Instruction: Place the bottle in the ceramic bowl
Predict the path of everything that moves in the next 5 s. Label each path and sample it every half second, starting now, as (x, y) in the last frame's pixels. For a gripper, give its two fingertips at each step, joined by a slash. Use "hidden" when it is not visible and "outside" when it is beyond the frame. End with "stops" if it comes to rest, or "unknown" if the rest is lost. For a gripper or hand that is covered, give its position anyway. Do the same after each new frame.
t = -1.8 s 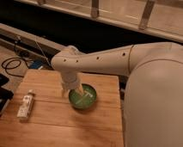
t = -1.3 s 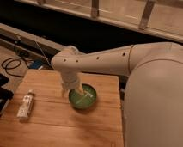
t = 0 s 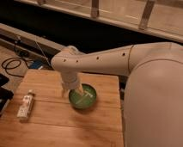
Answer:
small plastic bottle with white label: (26, 106) (26, 106) (26, 106) (26, 106) (26, 106) (26, 106) (26, 106) (26, 106) (26, 106) (27, 104) (30, 101)
robot's right gripper: (64, 97)/(82, 95) (62, 96)/(80, 93) (44, 96)/(62, 91) (44, 96)/(62, 91) (38, 100)/(56, 93) (19, 105)/(37, 97) (13, 106)/(31, 98) (16, 106)/(33, 99) (18, 110)/(35, 102) (20, 112)/(31, 107) (27, 105)/(28, 104)

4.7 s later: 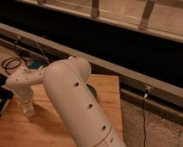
small plastic bottle with white label: (26, 104) (33, 100) (43, 92) (46, 86) (48, 84) (54, 81) (65, 80) (67, 80) (72, 83) (77, 86) (78, 87)
robot's right gripper: (23, 108)/(29, 106) (31, 101)/(32, 101) (41, 93)/(42, 93) (45, 87)/(46, 87) (45, 86)/(47, 86) (54, 82)/(55, 82) (66, 82)/(67, 82) (66, 82)/(67, 82) (70, 83)/(71, 83) (79, 89)/(80, 89) (76, 90)/(82, 91)

